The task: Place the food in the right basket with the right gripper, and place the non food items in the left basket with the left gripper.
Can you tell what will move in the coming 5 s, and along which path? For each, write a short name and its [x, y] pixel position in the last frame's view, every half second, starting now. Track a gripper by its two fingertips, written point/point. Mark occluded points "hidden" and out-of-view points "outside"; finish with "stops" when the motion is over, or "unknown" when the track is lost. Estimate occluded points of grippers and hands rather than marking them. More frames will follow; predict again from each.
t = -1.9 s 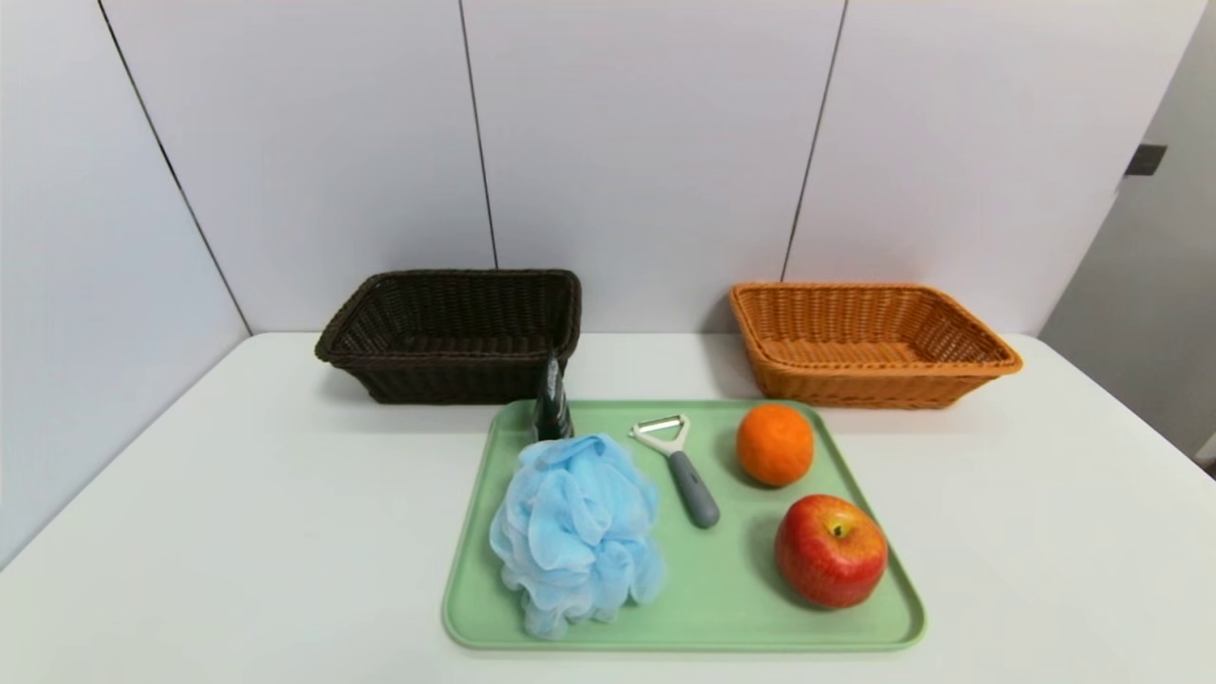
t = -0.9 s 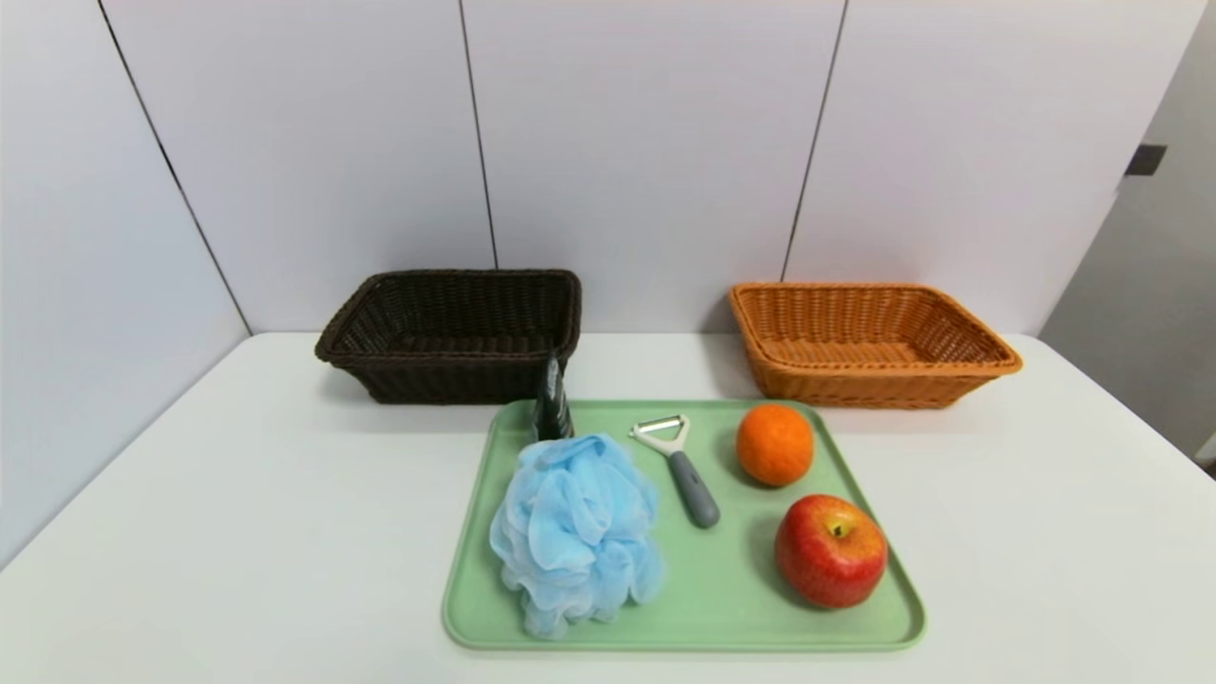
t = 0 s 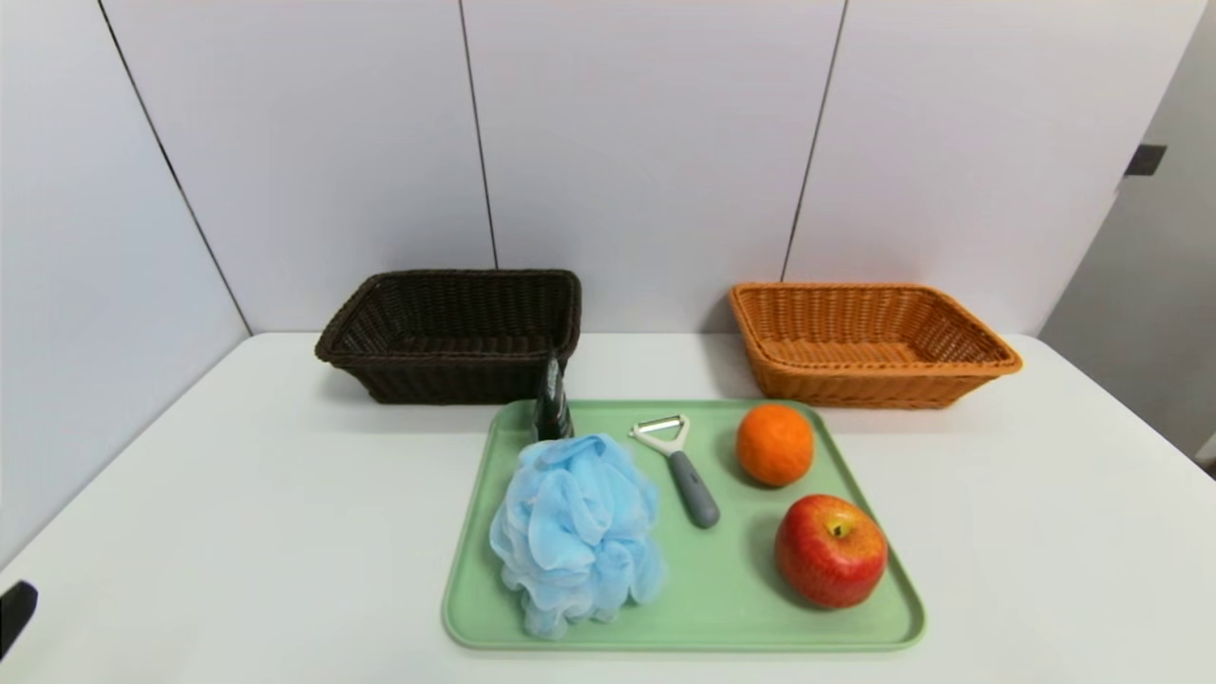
red apple: [830, 551] [830, 551] [830, 551] [830, 551] [830, 551] [830, 551] [830, 551] [830, 551] [834, 514] [843, 420] [866, 312]
robot's left gripper: outside/[10, 607] outside/[68, 397] [76, 282]/[202, 289] [107, 262]/[228, 268] [105, 254]/[227, 259] [109, 262]/[230, 267] [110, 265]/[231, 270] [109, 266]/[230, 271] [107, 265]/[228, 271] [109, 269]/[229, 274] [113, 273]/[233, 277]
robot's right gripper: outside outside [1031, 250]/[1123, 230] [803, 369]/[888, 338] [793, 481]/[869, 430] [813, 536]/[887, 479] [825, 579]/[897, 517] [800, 574]/[870, 516] [789, 556]/[841, 514] [787, 524]/[838, 484] [820, 302]/[878, 276]

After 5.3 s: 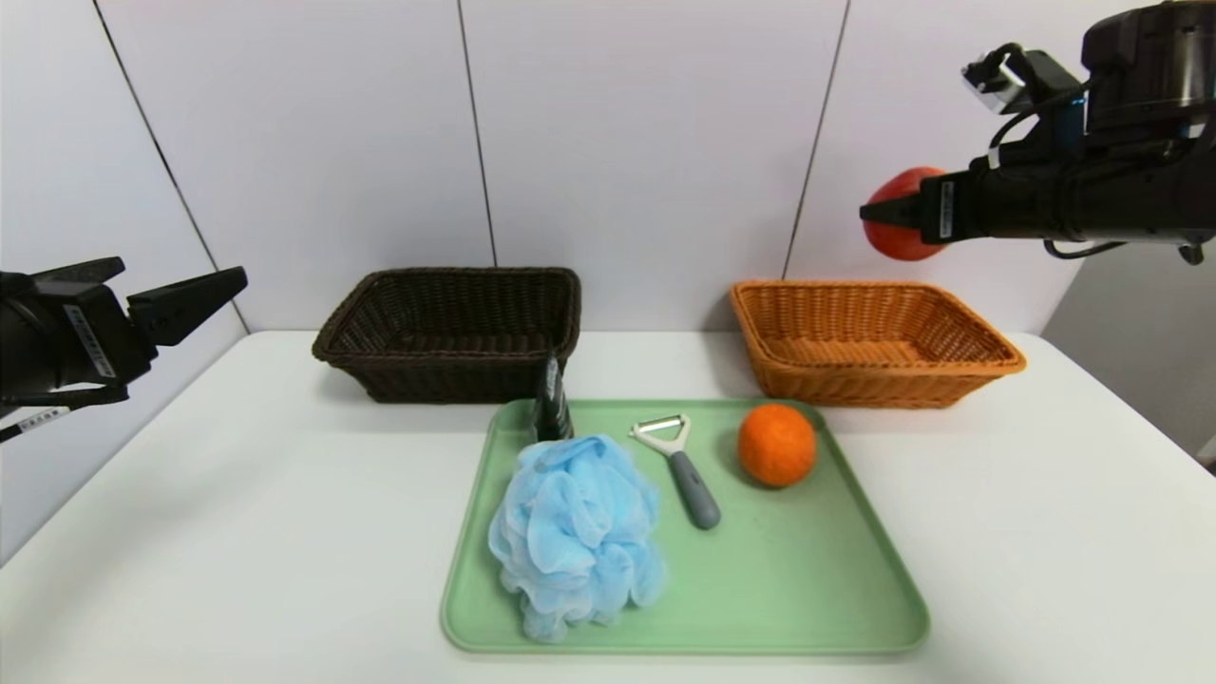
red apple: [908, 215] [922, 278] [931, 312] [919, 325] [907, 335] [910, 342] [910, 342] hidden [910, 342] stops
robot's left gripper: [111, 272]/[231, 276] [114, 277]/[233, 280] [114, 276]/[233, 280] [109, 278]/[230, 282] [107, 277]/[228, 281] [97, 273]/[219, 277] [92, 279]/[216, 284] [92, 292]/[216, 298] [130, 311]/[248, 319] [143, 317]/[258, 326] [143, 319]/[258, 328]
robot's right gripper: [870, 214]/[932, 199] [895, 271]/[953, 264] [906, 304]/[961, 299] [891, 320]/[945, 313] [878, 317]/[941, 309] [882, 301]/[955, 291] [828, 249]/[910, 227] [778, 354]/[860, 310] [830, 467]/[912, 409] [800, 482]/[880, 436] [758, 468]/[833, 429]

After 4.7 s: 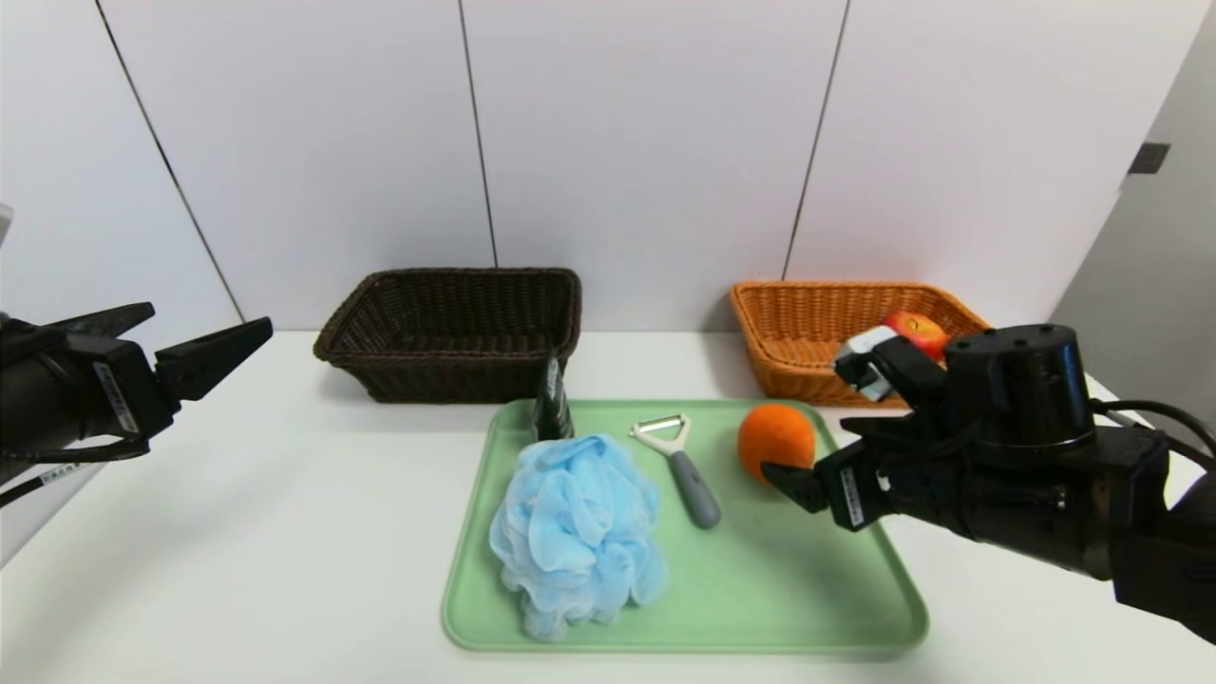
orange: [775, 445] [775, 445] [776, 444] [779, 443] [783, 443] [791, 380] [837, 302] [849, 294] [834, 317] [822, 332] [819, 341]
robot's left gripper: [143, 318]/[258, 327] [143, 320]/[258, 329] [140, 321]/[256, 330] [133, 318]/[250, 327] [130, 325]/[248, 335] [128, 326]/[246, 335] [124, 328]/[243, 337] [125, 337]/[243, 347] [115, 337]/[234, 347] [102, 333]/[223, 343] [92, 330]/[216, 340]
robot's right gripper: [777, 472]/[855, 430] [746, 461]/[820, 425] [741, 459]/[813, 425] [740, 458]/[812, 424] [752, 447]/[800, 424] [748, 395]/[802, 367] [808, 270]/[869, 252] [816, 297]/[869, 285] [804, 320]/[857, 308] [802, 324]/[869, 309] [837, 264]/[922, 247]

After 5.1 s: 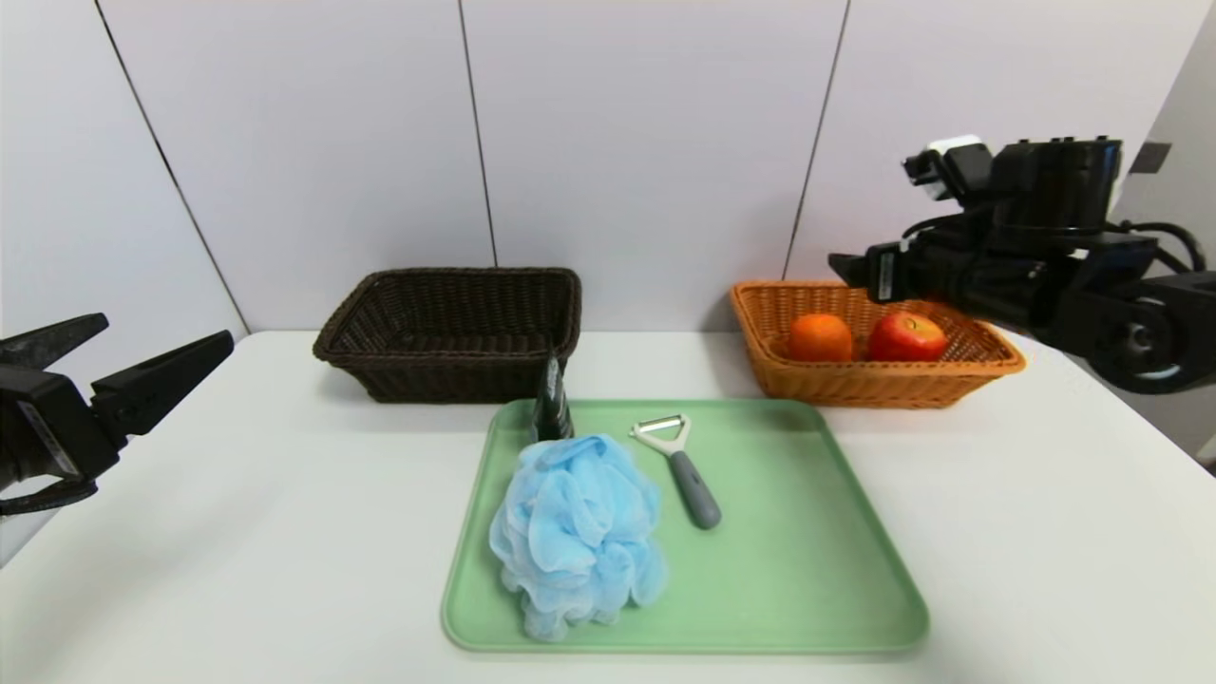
blue bath pouf: [578, 532] [578, 532] [578, 532] [578, 532] [578, 532] [579, 530] [562, 506] [513, 408] [464, 310] [422, 238] [404, 266]
robot's left gripper: [93, 331]/[216, 341] [174, 323]/[284, 344] [322, 365]/[413, 407] [445, 454]/[529, 520] [524, 456]/[606, 516] [526, 485]/[601, 547] [532, 497]/[564, 523] [524, 406]/[533, 412] [425, 286]/[434, 289] [400, 243]/[408, 244] [372, 271]/[380, 273]
robot's right gripper: [848, 260]/[937, 243] [991, 335]/[1119, 312] [1062, 400]/[1199, 373] [1059, 417]/[1194, 388] [1060, 418]/[1194, 388] [1059, 412]/[1193, 381] [1056, 417]/[1190, 385] [1043, 458]/[1172, 425] [1044, 461]/[1173, 428] [1047, 449]/[1178, 416] [1048, 448]/[1179, 416]

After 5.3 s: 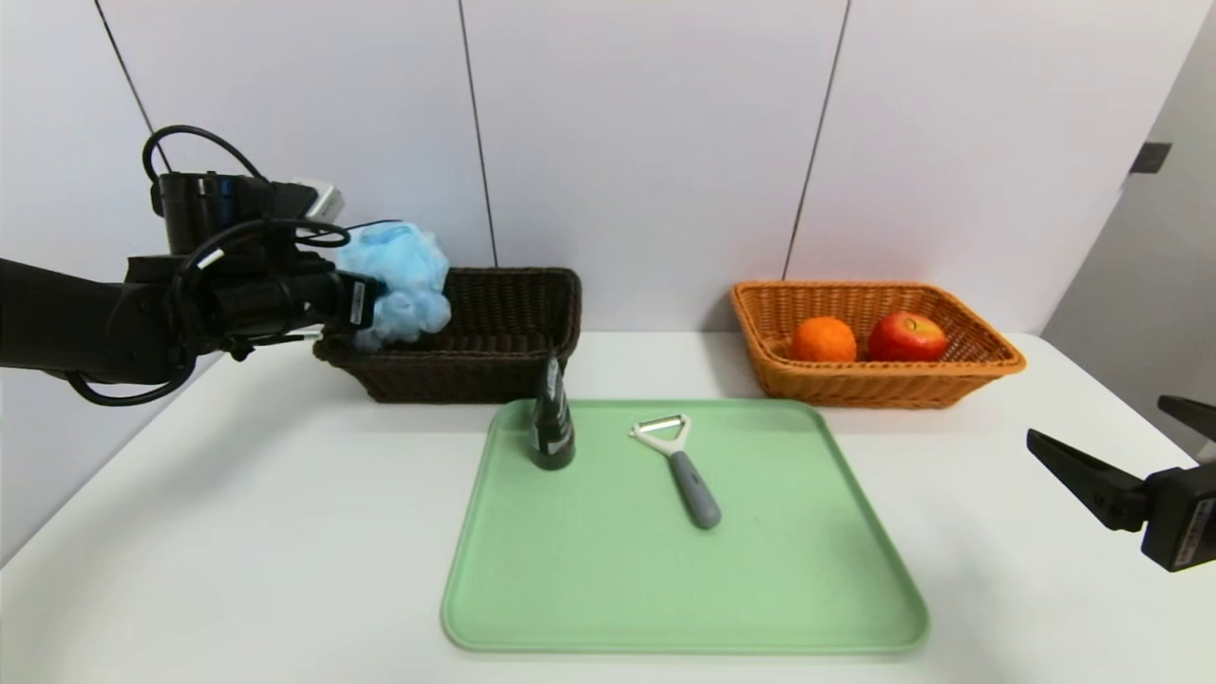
blue bath pouf: [391, 285] [435, 302] [479, 319] [486, 321] stops
robot's left gripper: [362, 284]/[382, 288] [342, 261]/[398, 272] [377, 241]/[456, 254] [395, 308]/[496, 323] [436, 370]/[538, 386] [469, 398]/[569, 416] [498, 410]/[591, 426] [494, 412]/[582, 425] [491, 398]/[578, 410] [495, 385]/[582, 397] [494, 387]/[582, 398]
robot's right gripper: [1048, 445]/[1179, 413] [1046, 449]/[1176, 416] [1043, 459]/[1173, 427] [1040, 467]/[1167, 434] [1036, 468]/[1163, 436] [1031, 479]/[1157, 446] [1031, 487]/[1156, 454] [1034, 497]/[1159, 464] [1035, 506]/[1159, 471] stops

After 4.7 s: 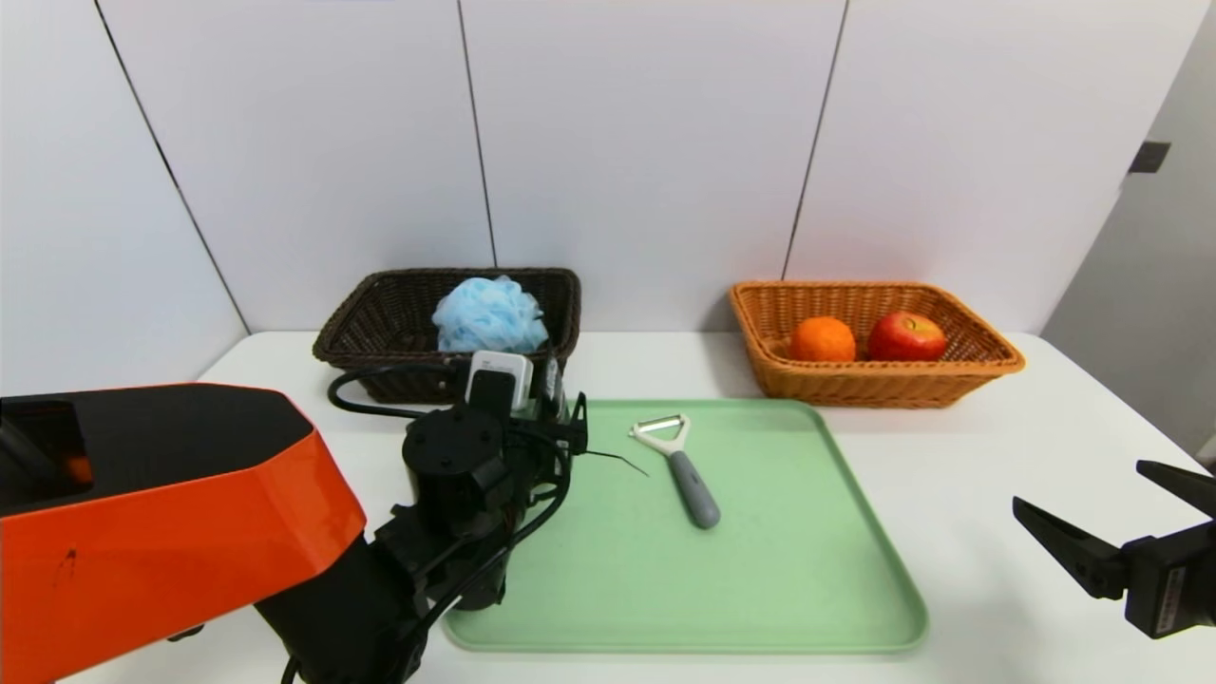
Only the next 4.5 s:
black face wash tube: [551, 412] [546, 411] [537, 410] [521, 382] [499, 320] [411, 222] [400, 237] [410, 282] [420, 327] [424, 329]
robot's left gripper: [494, 385]/[582, 397] [505, 388]/[571, 397] [532, 393]/[543, 395] [534, 395]/[546, 397] [505, 316]/[519, 319] [400, 201]/[413, 202] [392, 243]/[404, 244] [396, 277]/[407, 278] [359, 265]/[412, 268] [316, 209]/[398, 215]

